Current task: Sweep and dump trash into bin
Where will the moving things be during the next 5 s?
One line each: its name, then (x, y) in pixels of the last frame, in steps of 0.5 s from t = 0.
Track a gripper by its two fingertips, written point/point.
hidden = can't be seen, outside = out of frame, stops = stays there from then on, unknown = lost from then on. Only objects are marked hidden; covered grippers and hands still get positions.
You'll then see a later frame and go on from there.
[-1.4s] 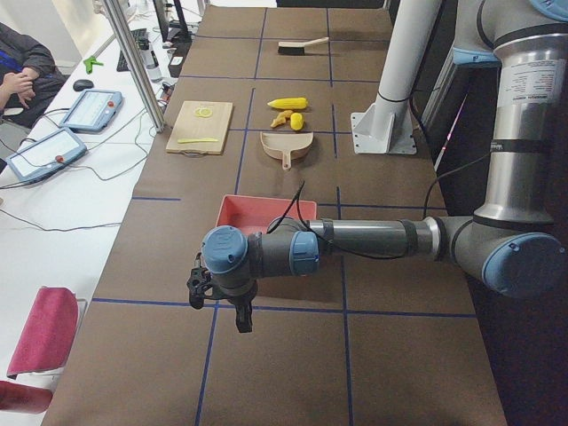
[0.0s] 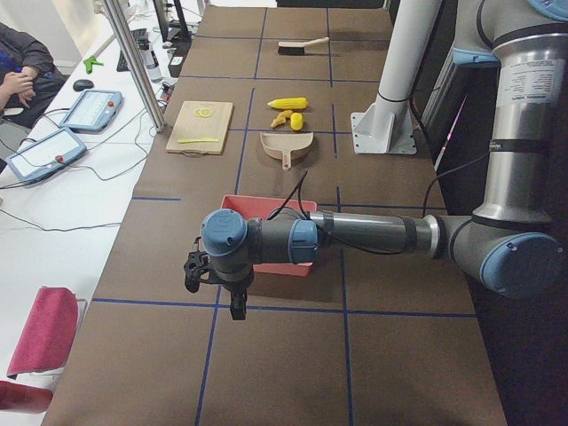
robot's left gripper: (243, 312)/(244, 279) (235, 280)/(241, 249) (218, 225)/(232, 200) (227, 192)/(245, 173) (236, 168)/(256, 153) (240, 160)/(260, 147) (245, 156)/(266, 144) (246, 156)/(266, 144) (249, 156)/(269, 145) stops
robot's right gripper: (277, 2)/outside (276, 1)/outside (275, 1)/outside (275, 2)/outside (286, 9)/(287, 2) (297, 23)/(298, 15) (302, 38)/(303, 31) (310, 45)/(311, 37) (315, 47)/(315, 40) stops

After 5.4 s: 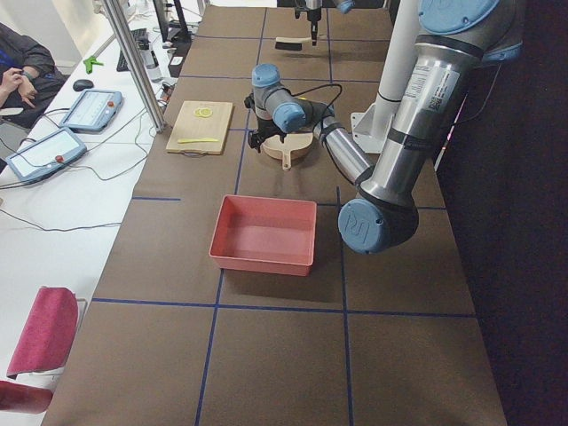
hand brush with black bristles: (295, 43) (291, 43) (290, 44) (289, 44) (289, 44) (288, 46) (287, 48) (288, 56) (288, 63) (290, 74) (292, 85)
robot's left gripper: (259, 151)/(281, 143) (268, 152)/(291, 148) (275, 153)/(297, 152) (273, 156)/(295, 156) (273, 158)/(294, 158) (279, 163)/(289, 163) (280, 163)/(288, 163) (281, 159)/(288, 159) (279, 158)/(287, 158) (280, 158)/(288, 158) (284, 157)/(291, 157)
robot's right gripper: (315, 45)/(315, 43) (313, 45)/(313, 43) (310, 46)/(310, 44) (309, 46)/(310, 44) (309, 46)/(309, 44) (309, 46)/(309, 44) (308, 49)/(308, 47) (309, 57)/(309, 54) (311, 63)/(311, 61) (316, 69)/(316, 66) (319, 78)/(319, 75)

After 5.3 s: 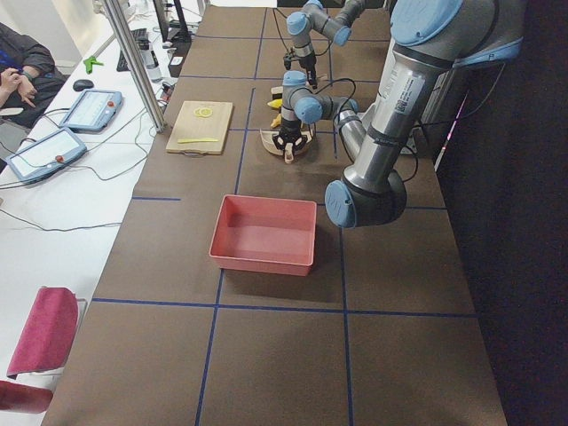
beige dustpan: (286, 142) (287, 141) (288, 139) (289, 138) (289, 137) (290, 136) (292, 134) (294, 133) (295, 131) (294, 129) (291, 124)
hand brush with black bristles: (293, 91) (293, 95) (294, 99) (293, 105) (293, 111) (292, 114) (291, 114) (289, 111) (286, 104) (282, 94) (279, 80)
yellow corn cob: (288, 104) (289, 107) (290, 109) (290, 115) (289, 122) (291, 125) (293, 126) (294, 125) (295, 123) (294, 120) (290, 113)
tan ginger root: (281, 118) (280, 119) (279, 121) (279, 123) (279, 127) (283, 130) (286, 132) (287, 132) (288, 130) (287, 128) (284, 123)
robot's left gripper: (284, 157)/(292, 157) (285, 156)/(292, 157) (285, 153)/(293, 153) (288, 152)/(295, 152) (286, 153)/(294, 153) (288, 153)/(295, 153) (288, 152)/(296, 152) (290, 149)/(297, 150) (293, 150)/(301, 150) (293, 149)/(301, 149) (292, 145)/(300, 145)
robot's right gripper: (318, 86)/(318, 82) (318, 92)/(318, 88) (321, 95)/(321, 92) (322, 100)/(321, 97) (321, 108)/(321, 105) (322, 112)/(322, 108) (323, 112)/(323, 109) (319, 111)/(319, 107) (314, 101)/(315, 97) (309, 90)/(309, 87) (307, 81)/(307, 79)

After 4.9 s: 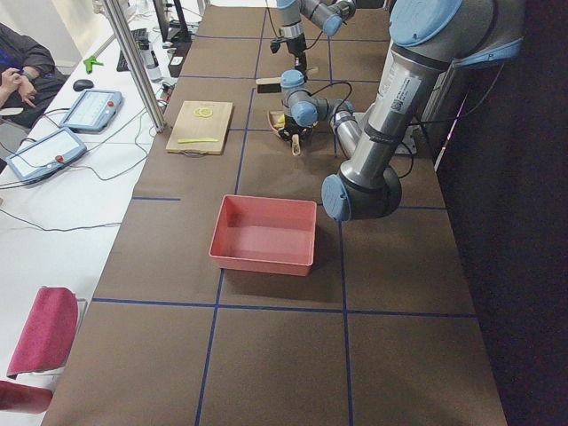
beige dustpan: (292, 125) (286, 119) (278, 115) (265, 118) (252, 120) (241, 130) (238, 164) (239, 186) (246, 225) (246, 241) (249, 253)
hand brush with black bristles: (279, 83) (278, 70) (277, 58) (275, 50) (273, 41) (272, 34) (274, 32) (275, 31) (283, 30) stops
yellow corn cob: (291, 115) (288, 106) (280, 101) (264, 104) (248, 106) (235, 116) (230, 145) (231, 164) (237, 201) (240, 218) (246, 232)
yellow lemon-like piece: hidden hidden hidden hidden hidden hidden (255, 160) (258, 168) (265, 203) (265, 218) hidden
tan ginger root: (285, 124) (279, 118) (271, 115) (260, 118) (248, 121) (240, 131) (239, 166) (240, 187) (246, 223) (245, 239) (247, 249)
robot's left gripper: (293, 147)/(300, 146) (290, 141)/(298, 140) (281, 134)/(289, 133) (273, 130)/(281, 128) (267, 131)/(275, 129) (259, 156)/(268, 152) (260, 185)/(270, 180) (271, 214)/(280, 208) (276, 244)/(286, 238) (275, 265)/(285, 260) (274, 274)/(285, 270)
robot's right gripper: (308, 83)/(308, 81) (305, 72)/(306, 70) (304, 58)/(305, 56) (300, 47)/(301, 44) (297, 41)/(297, 38) (296, 35)/(296, 32) (296, 33)/(296, 30) (299, 30)/(299, 27) (305, 28)/(304, 25) (309, 30)/(308, 27) (309, 30)/(308, 28)

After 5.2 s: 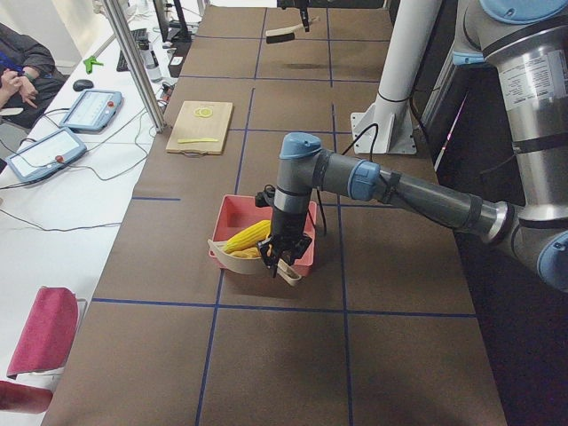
beige dustpan: (249, 257) (256, 254) (260, 245) (257, 237) (254, 230) (254, 217) (253, 203) (255, 183) (258, 159) (262, 137) (273, 137)
hand brush with black bristles: (287, 33) (285, 34) (285, 36) (284, 40) (284, 44) (286, 48) (288, 52) (289, 55) stops
yellow corn cob: (248, 236) (246, 232) (234, 228) stops
tan ginger root: (248, 253) (249, 249) hidden hidden (272, 248) stops
robot's left gripper: (274, 276)/(285, 273) (276, 269)/(288, 268) (276, 256)/(289, 256) (271, 249)/(284, 249) (264, 239)/(276, 239) (264, 225)/(276, 225) (266, 214)/(278, 214) (267, 207)/(279, 207) (263, 182)/(274, 182) (267, 157)/(277, 156) (275, 152)/(284, 152)
robot's right gripper: (308, 31)/(308, 28) (308, 31)/(307, 29) (307, 33)/(307, 30) (307, 35)/(306, 32) (304, 43)/(304, 41) (306, 49)/(306, 47) (309, 52)/(309, 50) (308, 52)/(309, 47) (301, 45)/(302, 38) (291, 29)/(292, 22) (290, 16)/(288, 7)

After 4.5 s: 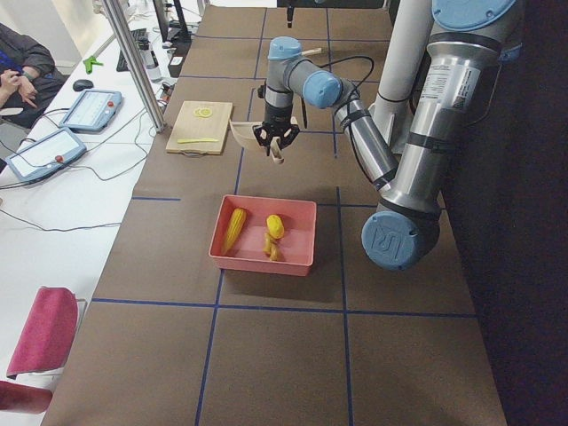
beige dustpan: (261, 137) (272, 137) (278, 140) (280, 143) (281, 145) stops
robot's left gripper: (266, 158)/(276, 157) (274, 152)/(283, 152) (277, 156)/(286, 156) (273, 159)/(281, 160) (275, 162)/(282, 162) (277, 160)/(285, 161) (271, 156)/(293, 157) (265, 155)/(288, 155) (236, 157)/(259, 154) (214, 207)/(235, 194) (231, 279)/(243, 254)
robot's right gripper: (291, 30)/(292, 23) (290, 16)/(288, 8) (292, 15)/(291, 6) (291, 15)/(290, 7) (291, 15)/(290, 7) (291, 15)/(290, 7) (291, 15)/(290, 7) (291, 15)/(289, 7) (288, 14)/(286, 6) stops

